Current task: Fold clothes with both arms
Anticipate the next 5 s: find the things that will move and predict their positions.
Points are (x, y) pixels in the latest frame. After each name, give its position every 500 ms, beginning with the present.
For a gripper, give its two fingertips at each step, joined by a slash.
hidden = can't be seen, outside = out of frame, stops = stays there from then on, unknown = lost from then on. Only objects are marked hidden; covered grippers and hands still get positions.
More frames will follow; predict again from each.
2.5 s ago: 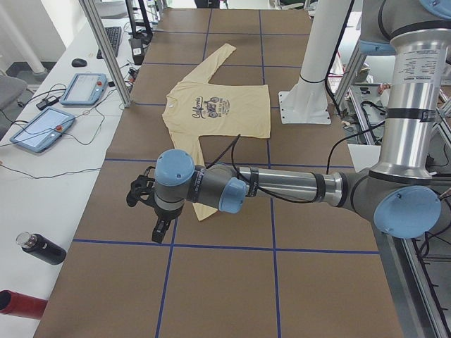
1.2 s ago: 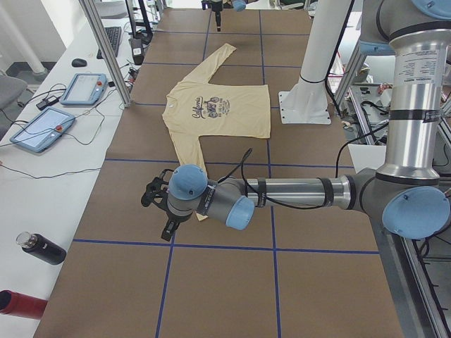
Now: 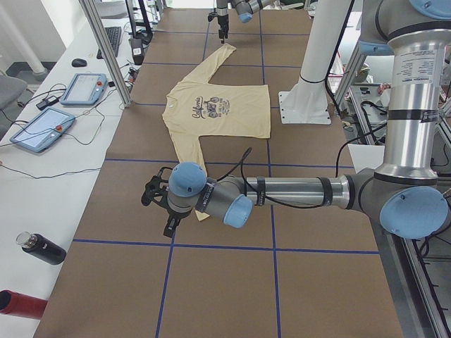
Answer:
robot's left gripper: (171, 230)/(182, 206) (170, 229)/(181, 205) (169, 228)/(180, 204) (169, 228)/(180, 204) (169, 225)/(180, 202) (168, 221)/(180, 198) (168, 220)/(180, 197) (167, 219)/(179, 196) (170, 206)/(180, 185) (178, 208)/(185, 187) (190, 218)/(196, 199)
robot's right gripper: (223, 43)/(226, 38) (222, 44)/(226, 40) (223, 46)/(227, 42) (225, 46)/(226, 44) (223, 43)/(223, 43) (205, 55)/(205, 55) (182, 77)/(183, 77) (177, 102)/(178, 102) (173, 114)/(179, 112) (175, 89)/(185, 88) (180, 53)/(190, 53)

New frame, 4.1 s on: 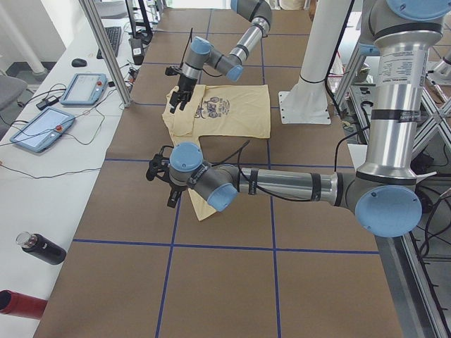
robot's left gripper: (173, 202)/(182, 181) (182, 210)/(188, 190) (192, 220)/(197, 202) (196, 222)/(199, 209) (198, 225)/(201, 214) (198, 225)/(201, 214) (199, 224)/(202, 214) (200, 223)/(202, 215) (200, 222)/(202, 217) (201, 219)/(201, 219) (200, 217)/(201, 217)
robot's right gripper: (172, 113)/(180, 110) (176, 78)/(186, 78) (182, 48)/(191, 49) (185, 42)/(195, 43) stops

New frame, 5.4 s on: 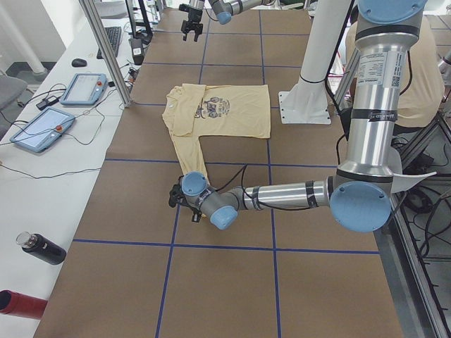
robot's left gripper: (200, 212)/(200, 212) (194, 183)/(194, 183) (191, 123)/(191, 123) (194, 83)/(194, 83) (195, 69)/(195, 69) (196, 67)/(195, 67) (198, 71)/(196, 63) (205, 86)/(202, 74) (206, 98)/(204, 85) (206, 102)/(204, 90) (206, 103)/(203, 90)
robot's right gripper: (184, 41)/(195, 42) (183, 36)/(193, 37) (188, 35)/(197, 34) (189, 36)/(197, 34) (188, 36)/(197, 34) (188, 36)/(196, 34) (188, 36)/(197, 35) (206, 55)/(215, 54) (247, 78)/(255, 76) (261, 83)/(268, 80) (263, 85)/(270, 81)

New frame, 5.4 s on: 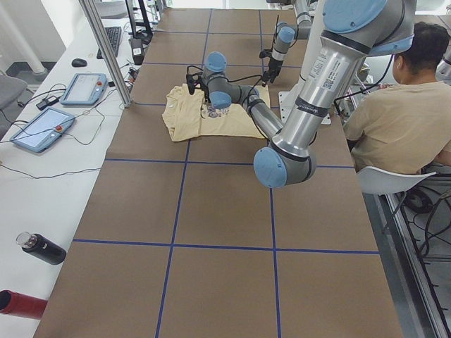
robot's left gripper: (206, 103)/(203, 91) (206, 105)/(203, 93) (206, 106)/(204, 93) (208, 109)/(205, 97) (243, 128)/(239, 116) (272, 138)/(267, 128) (275, 138)/(271, 130) (273, 139)/(269, 131) (272, 141)/(267, 132) (271, 141)/(268, 135) (269, 136)/(269, 136)

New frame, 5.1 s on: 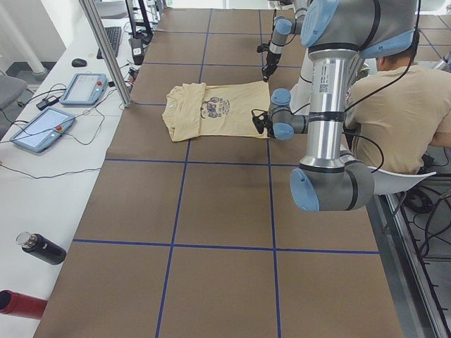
yellow long-sleeved shirt: (216, 111) (216, 111) (216, 110) (216, 109) (215, 108) (215, 109) (214, 109) (205, 111) (200, 111) (197, 112) (195, 113)
robot's left gripper: (269, 136)/(269, 136) (269, 138)/(267, 135) (269, 138)/(266, 132) (268, 134)/(268, 133) (272, 123)/(272, 123) (277, 113)/(277, 112) (263, 110)/(262, 109) (228, 116)/(228, 115) (199, 118)/(199, 118) (180, 130)/(180, 129) (172, 138)/(172, 138)
robot's right gripper: (265, 82)/(265, 81) (265, 81)/(265, 81) (265, 81)/(265, 81) (265, 81)/(265, 81) (266, 79)/(266, 79) (267, 74)/(267, 74) (255, 71)/(255, 71) (220, 68)/(221, 68) (197, 65)/(197, 65) (185, 74)/(185, 73) (185, 81)/(186, 81)

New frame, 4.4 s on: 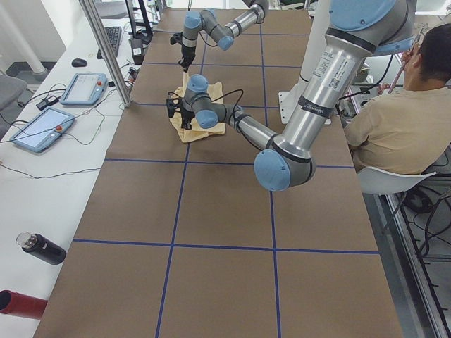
yellow long-sleeved shirt: (197, 111) (195, 113) (195, 113) (195, 113) (195, 113) (195, 113) (195, 113) (195, 113) (197, 111) (207, 105) (227, 98)
robot's left gripper: (184, 127)/(184, 126) (173, 138)/(173, 137) (171, 137)/(171, 136) (172, 138)/(171, 133) (177, 132)/(177, 126) (183, 134)/(183, 128) (184, 135)/(183, 129) (184, 135)/(183, 130) (184, 135)/(183, 129) (190, 128)/(190, 122) (201, 117)/(201, 110)
robot's right gripper: (186, 71)/(186, 71) (185, 81)/(185, 80) (186, 82)/(186, 82) (184, 85)/(188, 81) (192, 82)/(200, 77) (208, 85)/(216, 81) (212, 86)/(220, 82) (214, 87)/(220, 85) (216, 83)/(216, 83) (237, 78)/(237, 78) (268, 78)/(268, 78)

